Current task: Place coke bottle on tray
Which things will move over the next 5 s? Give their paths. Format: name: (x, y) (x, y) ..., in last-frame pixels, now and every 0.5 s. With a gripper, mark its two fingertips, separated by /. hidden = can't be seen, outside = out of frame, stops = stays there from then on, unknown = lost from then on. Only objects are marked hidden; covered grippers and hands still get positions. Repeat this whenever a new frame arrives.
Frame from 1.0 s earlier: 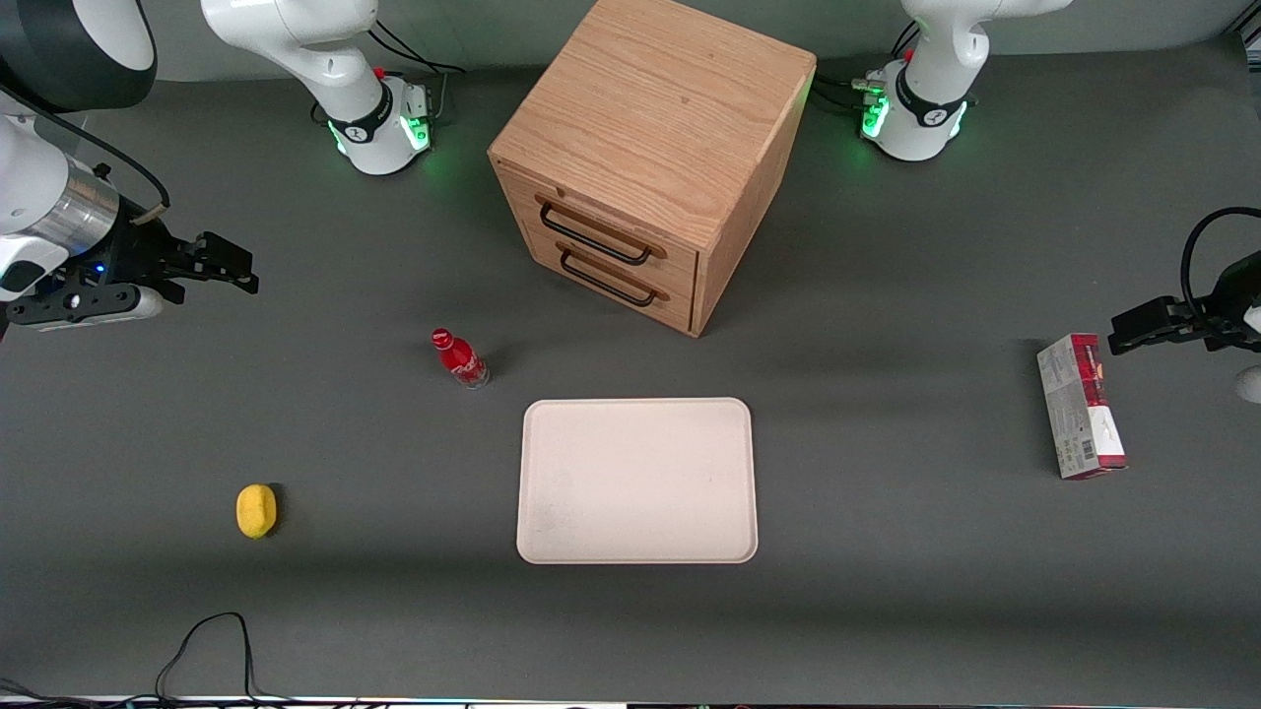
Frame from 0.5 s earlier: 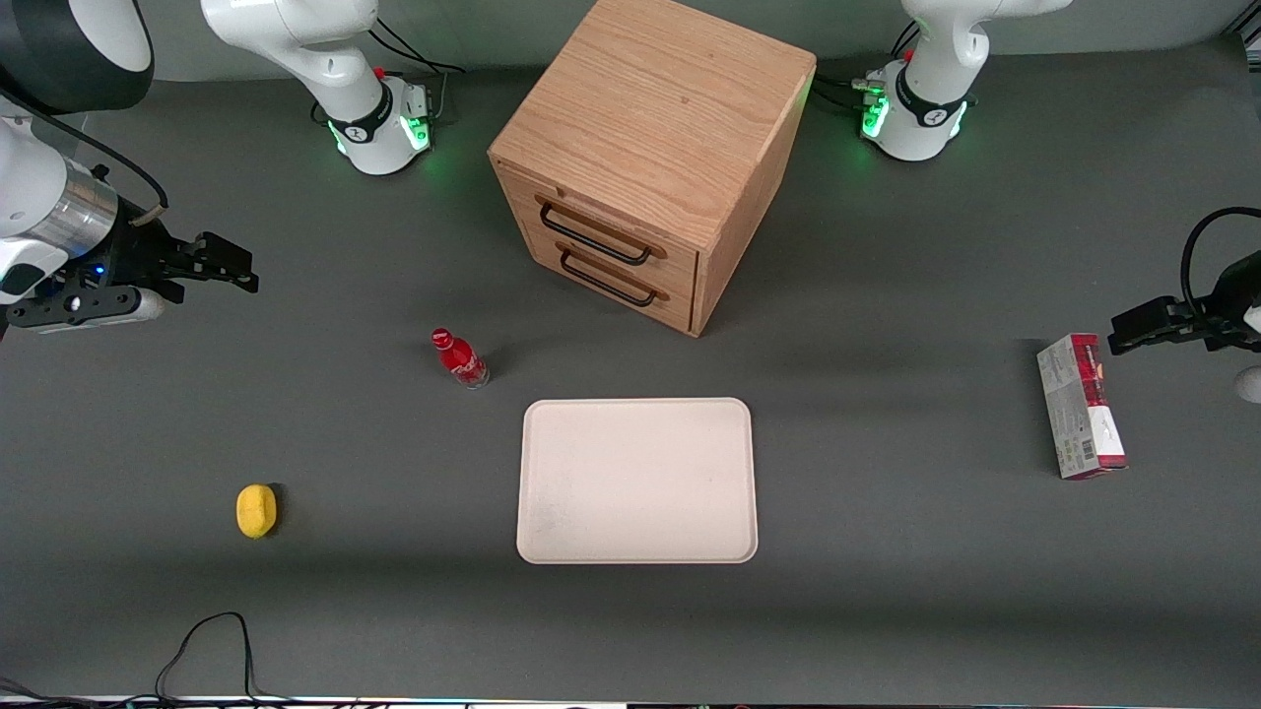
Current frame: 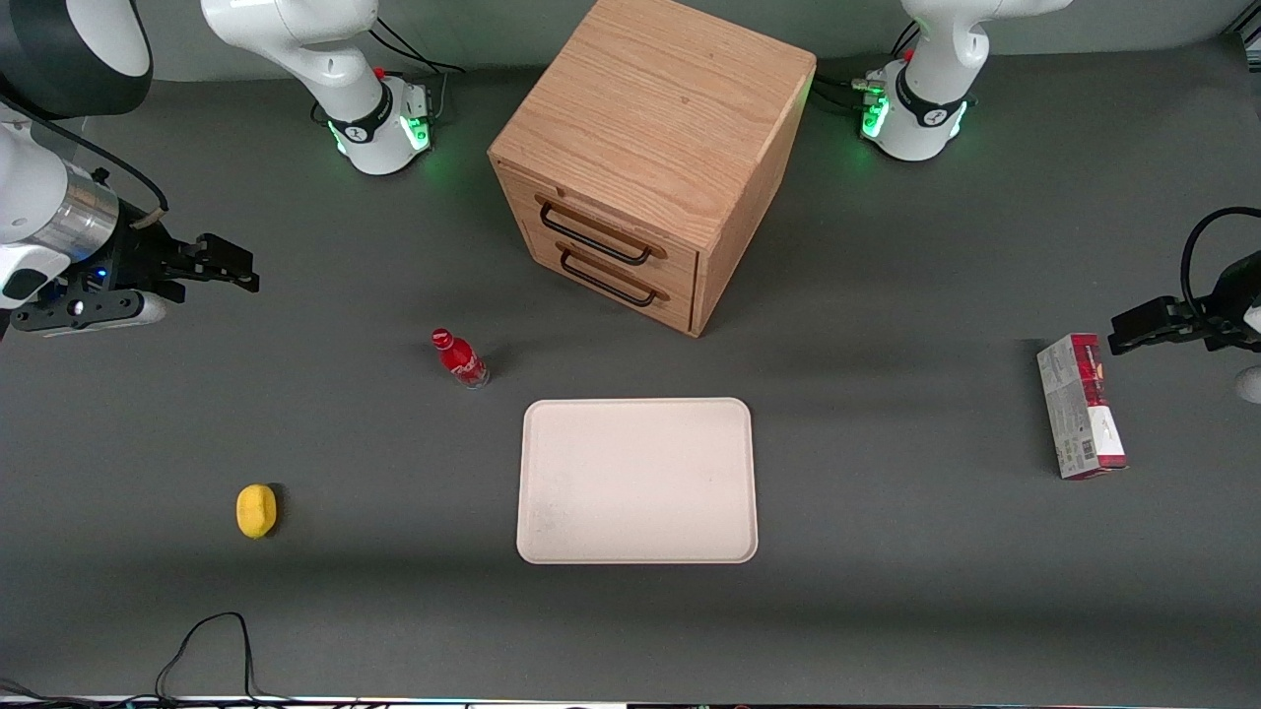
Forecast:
red coke bottle: (459, 358) (459, 358) (459, 358) (459, 358) (459, 358) (459, 358) (459, 358) (459, 358) (460, 359) (459, 358) (436, 345)
gripper: (188, 296)/(256, 286) (206, 306)/(277, 295) (362, 276)/(436, 273) (365, 296)/(434, 294) (397, 322)/(455, 319) (407, 330)/(462, 327) (412, 339)/(467, 337) (414, 343)/(468, 341) (424, 345)/(464, 344) (438, 346)/(456, 346) (400, 324)/(420, 324)

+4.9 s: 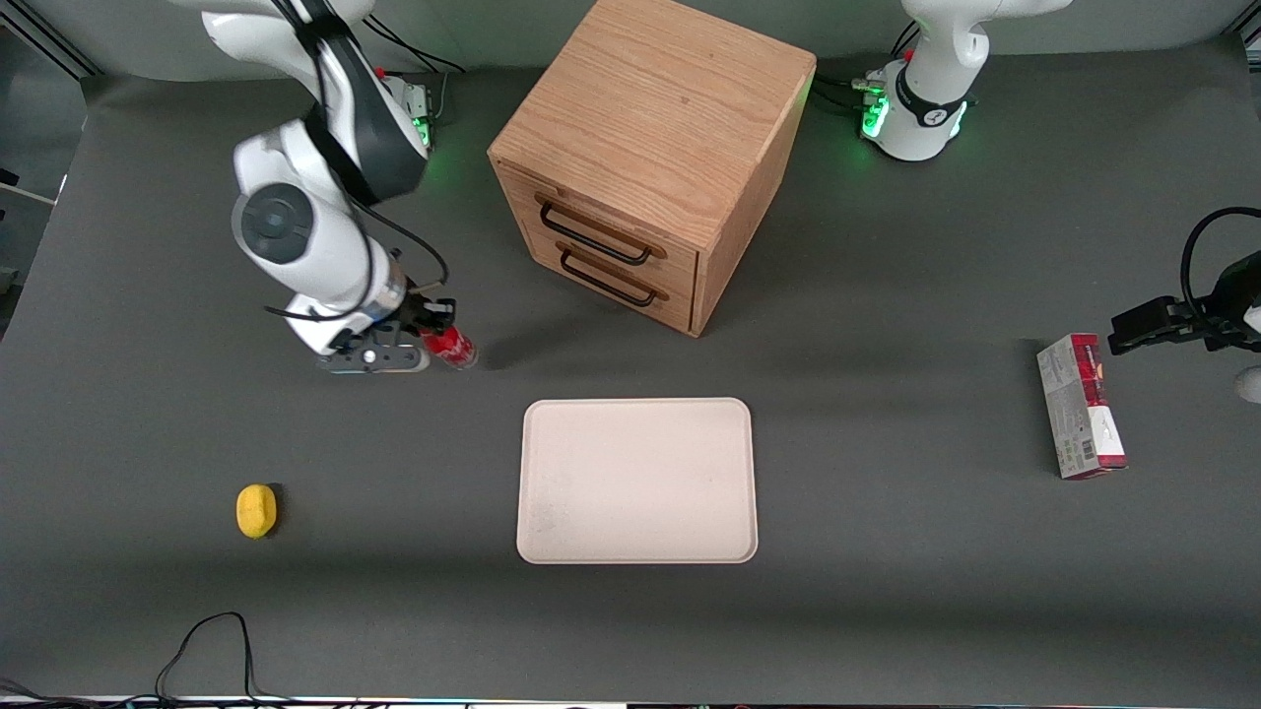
red coke bottle: (447, 345) (398, 345) (382, 364) (471, 462) (510, 510) (525, 512) (539, 514) stops
gripper: (420, 331)/(440, 330) (324, 294)/(349, 295) (341, 355)/(366, 357) (433, 449)/(453, 457) (482, 498)/(499, 508) (504, 500)/(521, 511) (511, 500)/(532, 513) (495, 492)/(544, 523) (446, 469)/(501, 499) (304, 370)/(368, 376) (219, 279)/(285, 272)

